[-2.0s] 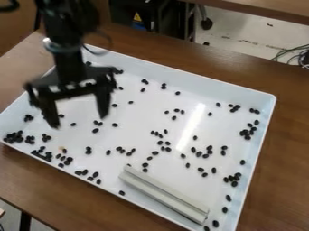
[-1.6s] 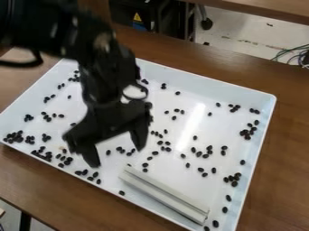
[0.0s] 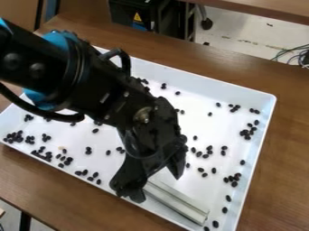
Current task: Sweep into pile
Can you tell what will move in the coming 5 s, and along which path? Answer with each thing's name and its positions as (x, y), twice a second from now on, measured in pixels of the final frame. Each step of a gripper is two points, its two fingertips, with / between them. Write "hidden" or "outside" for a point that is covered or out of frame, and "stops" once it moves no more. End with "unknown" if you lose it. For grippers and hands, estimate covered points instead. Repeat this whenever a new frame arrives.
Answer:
silver aluminum bar: (164, 194) (167, 180) (169, 165) (184, 160) (207, 161) (228, 169) (232, 171) (179, 147) (127, 122) (56, 110) (55, 89)
black beans: (125, 136) (125, 136) (125, 136) (125, 136) (125, 136) (125, 136) (125, 136) (116, 132) (108, 128) (90, 124) (86, 123)
black robot gripper: (141, 202)/(177, 179) (146, 182)/(177, 167) (152, 163)/(176, 154) (171, 156)/(193, 154) (198, 157)/(221, 161) (218, 164)/(241, 169) (222, 163)/(244, 170) (171, 139)/(191, 146) (120, 114)/(138, 122) (49, 102)/(67, 110) (49, 78)/(67, 86)

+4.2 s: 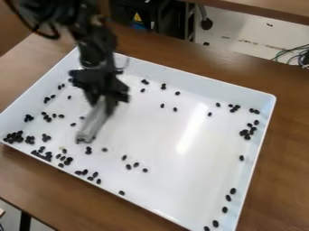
silver aluminum bar: (98, 116) (45, 104) (83, 100) (153, 127) (212, 140) (244, 135) (243, 135) (188, 119) (123, 99) (83, 91) (102, 100)
black beans: (100, 125) (87, 123) (86, 123) (86, 123) (86, 123) (86, 123) (86, 123) (80, 121) (72, 119) (67, 117) (67, 117)
black robot gripper: (93, 107)/(109, 115) (38, 95)/(56, 102) (77, 90)/(95, 97) (147, 118)/(166, 125) (204, 134)/(224, 140) (234, 130)/(256, 135) (233, 130)/(254, 135) (180, 112)/(199, 117) (113, 93)/(132, 96) (73, 85)/(91, 88) (93, 93)/(112, 97)

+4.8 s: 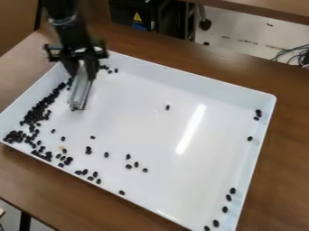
silver aluminum bar: (83, 84) (131, 125) (197, 173) (223, 193) (169, 176) (110, 153) (63, 134) (58, 122) (103, 115) (106, 118) (107, 120)
black beans: (67, 117) (67, 117) (67, 117) (67, 117) (65, 117) (61, 116) (55, 114) (53, 113) stops
black robot gripper: (73, 77)/(92, 81) (123, 117)/(143, 121) (188, 164)/(211, 170) (214, 183)/(237, 191) (161, 165)/(182, 172) (103, 142)/(122, 149) (57, 122)/(76, 131) (52, 111)/(71, 119) (94, 107)/(114, 111) (97, 111)/(118, 114) (98, 113)/(121, 115)

